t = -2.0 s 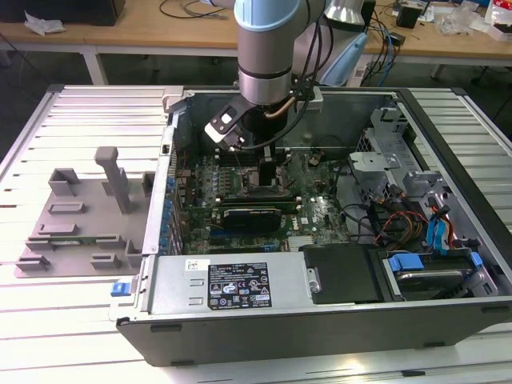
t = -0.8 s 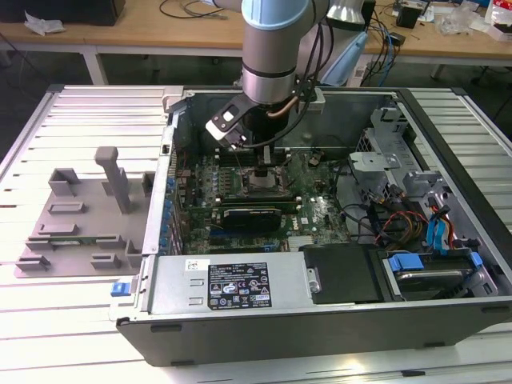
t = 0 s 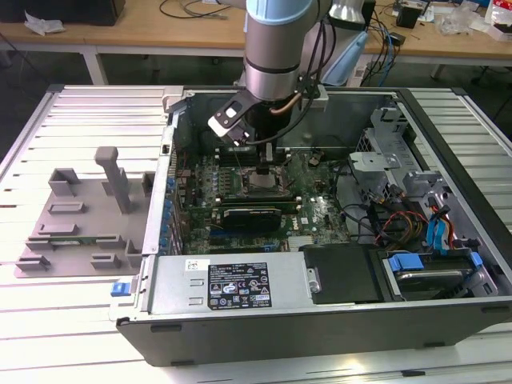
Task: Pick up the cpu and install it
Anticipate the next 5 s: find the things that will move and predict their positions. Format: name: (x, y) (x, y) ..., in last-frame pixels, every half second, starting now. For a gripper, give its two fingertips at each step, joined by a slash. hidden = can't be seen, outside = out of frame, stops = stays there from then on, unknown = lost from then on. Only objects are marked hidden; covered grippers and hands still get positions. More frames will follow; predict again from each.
gripper: (263, 172)/(263, 172) (264, 170)/(264, 169) (264, 170)/(264, 169) (264, 170)/(264, 169) (264, 164)/(264, 164) (265, 153)/(265, 153) (265, 152)/(265, 152) (272, 152)/(271, 152) (280, 152)/(280, 152) (297, 152)/(297, 152) (313, 152)/(313, 152)

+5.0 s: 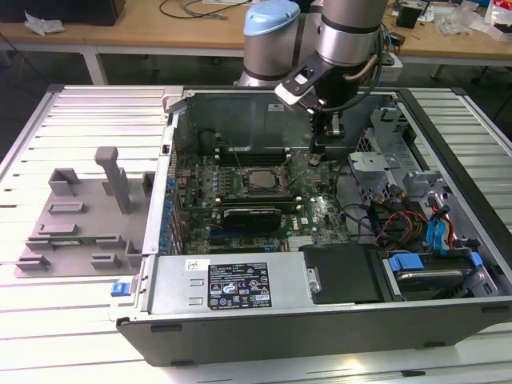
metal CPU socket retention plate: (294, 169) (294, 169) (294, 169) (294, 169) (294, 169) (289, 170) (282, 173) (274, 175) (267, 177) stops
gripper: (313, 152)/(313, 152) (318, 153)/(318, 153) (316, 158)/(316, 158) (315, 164)/(315, 163) (314, 167)/(314, 166) (311, 167)/(311, 166) (304, 167)/(304, 166) (296, 166)/(296, 166) (284, 166)/(284, 166) (275, 166)/(275, 165) (270, 168)/(270, 168)

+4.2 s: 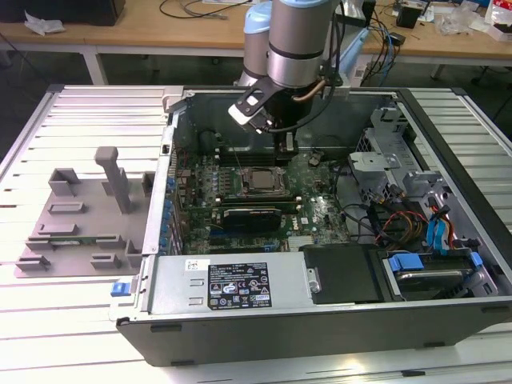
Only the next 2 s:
gripper: (279, 166)/(279, 165) (272, 166)/(272, 166) (269, 168)/(269, 168) stops

